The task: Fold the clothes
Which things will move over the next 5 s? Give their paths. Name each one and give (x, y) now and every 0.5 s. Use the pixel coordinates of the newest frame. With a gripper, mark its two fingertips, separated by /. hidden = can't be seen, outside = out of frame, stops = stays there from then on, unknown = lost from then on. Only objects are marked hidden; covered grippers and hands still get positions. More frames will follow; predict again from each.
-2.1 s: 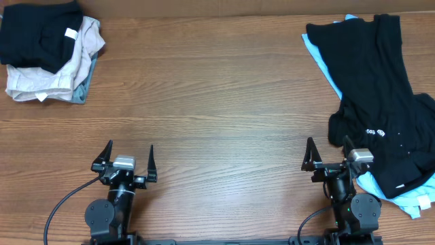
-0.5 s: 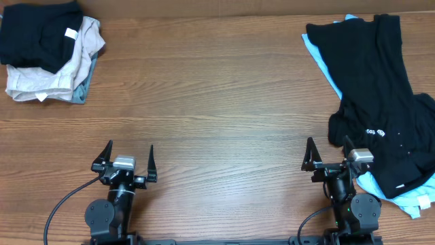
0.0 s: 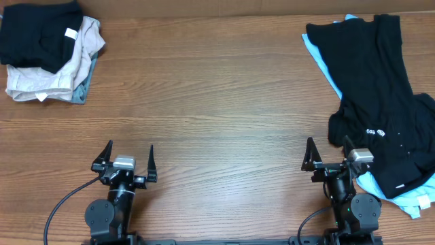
black t-shirt: (381, 103) (381, 103) (381, 103) (381, 103) (381, 103) (381, 103) (381, 103) (381, 103) (381, 103) (379, 102) (375, 96)
robot's left gripper: (113, 142)/(151, 145) (113, 142)/(151, 145) (113, 142)/(151, 145) (113, 141)/(151, 145) (110, 135)/(149, 140) (107, 98)/(146, 104) (129, 96)/(158, 98) (132, 95)/(160, 96) (129, 95)/(157, 96) (128, 95)/(153, 96) (132, 73)/(132, 73)
robot's right gripper: (310, 139)/(344, 137) (310, 139)/(344, 137) (312, 138)/(347, 137) (313, 135)/(350, 128) (316, 130)/(357, 120) (313, 87)/(353, 84) (299, 96)/(326, 101) (321, 124)/(344, 137) (327, 133)/(346, 145) (332, 138)/(334, 139) (335, 109)/(335, 109)

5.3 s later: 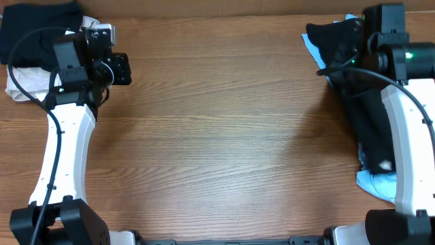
black t-shirt: (372, 93) (314, 98) (284, 108) (280, 114) (280, 114) (280, 114) (280, 114) (279, 112) (259, 87) (224, 74) (243, 109)
light blue printed t-shirt: (377, 121) (358, 124) (339, 129) (328, 133) stops
robot's left gripper: (125, 58)/(125, 58) (95, 52)/(96, 52) (100, 59)/(101, 58) (185, 61)/(198, 65) (214, 66)/(226, 71) (215, 74)/(222, 77) (223, 79)/(224, 79) (201, 64)/(201, 64) outside outside (23, 32)/(23, 32)
robot's right gripper: (330, 70)/(330, 70) (232, 95)/(232, 95) (216, 137)/(216, 137) (299, 105)/(299, 105) (307, 101)/(308, 101) (307, 98)/(307, 98) (306, 97)/(307, 97) (312, 94)/(313, 95) (351, 76)/(351, 76) (405, 73)/(405, 73) (411, 99)/(411, 99)

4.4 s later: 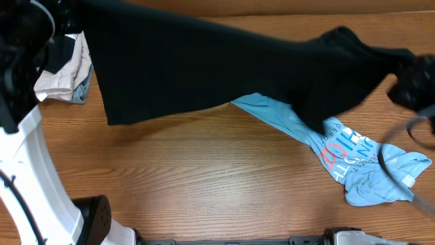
black t-shirt: (221, 68) (238, 99) (265, 151) (209, 126) (207, 88) (207, 99) (206, 104) (205, 109) stops
robot's left gripper: outside (29, 27)/(29, 27) outside (52, 47)/(53, 47) (99, 30)/(99, 30) (103, 44)/(103, 44) (94, 61)/(94, 61) (81, 75)/(110, 69) (77, 64)/(109, 58) (57, 43)/(94, 36) (57, 43)/(96, 35)
robot's right gripper: (402, 65)/(402, 65) (401, 85)/(401, 85) outside (378, 71)/(378, 71) (313, 34)/(313, 34) (298, 60)/(298, 60) (280, 96)/(280, 96) (273, 101)/(288, 104) (291, 100)/(310, 105) (304, 109)/(319, 114) (305, 111)/(319, 116)

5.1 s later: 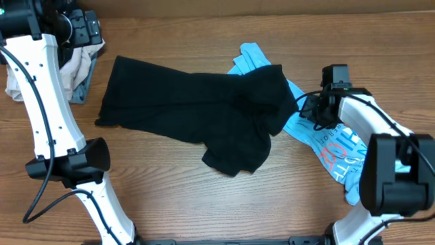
black t-shirt: (205, 110) (211, 110) (220, 112) stops
light blue printed t-shirt: (324, 133) (337, 127) (370, 135) (374, 137) stops
robot's left gripper: (57, 43)/(96, 35) (57, 43)/(96, 35) (56, 43)/(96, 35) (56, 37)/(97, 29) (60, 46)/(100, 38) (62, 51)/(103, 43) (87, 83)/(120, 77) (114, 109)/(135, 105) (125, 116)/(128, 115) (125, 118)/(125, 118) (116, 103)/(116, 103)
robot's right gripper: (303, 113)/(317, 119) (331, 105)/(343, 114) (400, 110)/(408, 125) (414, 72)/(423, 91) (320, 70)/(340, 83) (254, 111)/(278, 115) (235, 150)/(259, 148) (235, 155)/(258, 153) (232, 161)/(253, 158) (226, 175)/(245, 168) (243, 174)/(244, 174)

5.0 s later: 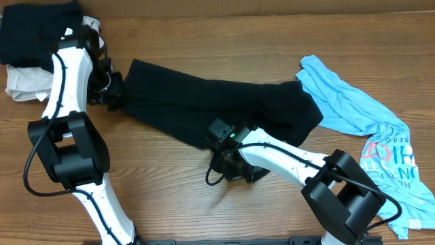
black t-shirt: (223, 112) (221, 115) (219, 117) (220, 118) (220, 118) (221, 118) (209, 117) (211, 116) (223, 117) (224, 117) (227, 118)
robot's left gripper: (116, 103)/(116, 103) (100, 98)/(101, 98) (104, 95)/(104, 95) (111, 104)/(125, 101) (107, 103)/(137, 100) (118, 109)/(141, 108) (118, 110)/(119, 110) (141, 89)/(142, 89) (193, 97)/(216, 104) (176, 77)/(206, 84) (156, 58)/(189, 63)
robot's right gripper: (243, 174)/(244, 174) (279, 175)/(279, 175) (277, 133)/(278, 134) (274, 100)/(298, 103) (274, 100)/(305, 104) (279, 108)/(311, 111) (279, 108)/(311, 111) (279, 106)/(311, 110) (278, 104)/(311, 108) (273, 111)/(302, 118) (268, 130)/(278, 134)

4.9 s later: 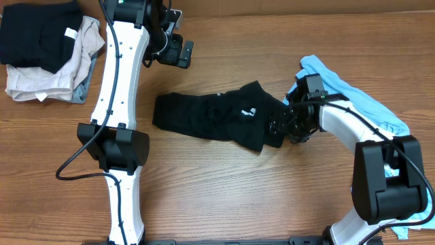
black t-shirt: (224, 117) (237, 120) (248, 120) (250, 120) (240, 117) (240, 115) (240, 114) stops
robot's left gripper: (157, 58)/(189, 63) (139, 57)/(173, 61) (105, 58)/(139, 57) (106, 57)/(140, 55) (107, 56)/(141, 54) (107, 56)/(141, 54) (116, 60)/(149, 57) (187, 88)/(214, 89) (203, 114)/(230, 115) (208, 116)/(228, 118) (218, 116)/(219, 117)
robot's right gripper: (266, 129)/(284, 134) (289, 132)/(290, 132) (284, 100)/(286, 101) (231, 119)/(237, 117) (213, 91)/(217, 89) (189, 131)/(207, 123) (235, 88)/(262, 87) (288, 69)/(320, 77) (294, 70)/(326, 78) stops

